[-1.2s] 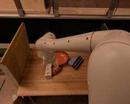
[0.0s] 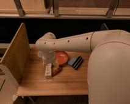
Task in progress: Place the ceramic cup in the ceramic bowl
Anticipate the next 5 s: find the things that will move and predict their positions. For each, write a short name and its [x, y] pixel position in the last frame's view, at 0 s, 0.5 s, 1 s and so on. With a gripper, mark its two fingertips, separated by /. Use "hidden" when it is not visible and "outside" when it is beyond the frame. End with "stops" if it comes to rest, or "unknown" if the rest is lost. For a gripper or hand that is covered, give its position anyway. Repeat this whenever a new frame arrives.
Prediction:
white ceramic cup: [43, 57] [43, 57] [43, 57] [43, 57] [43, 57] [43, 57] [43, 57] [43, 57] [43, 57] [42, 57] [43, 51]
robot's right gripper: [45, 69]/[58, 67] [45, 69]/[58, 67] [45, 66]/[57, 65] [42, 53]/[54, 51] [46, 52]/[57, 50] [43, 53]/[54, 50] [41, 57]/[51, 55] [42, 58]/[52, 56] [42, 56]/[52, 54] [44, 56]/[48, 55] [46, 52]/[47, 52]

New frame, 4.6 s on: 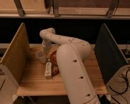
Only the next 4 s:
white ceramic cup: [41, 57] [43, 50] [46, 47] [51, 51] [55, 55] [56, 56] [56, 56] [56, 56] [57, 56]
robot's right gripper: [45, 56]/[47, 55] [46, 50]/[47, 49] [52, 44]/[53, 43] [59, 49]/[60, 49] [59, 54]/[60, 54] [59, 55]/[61, 55] [59, 55]/[61, 55] [55, 54]/[64, 56] [54, 53]/[66, 56]

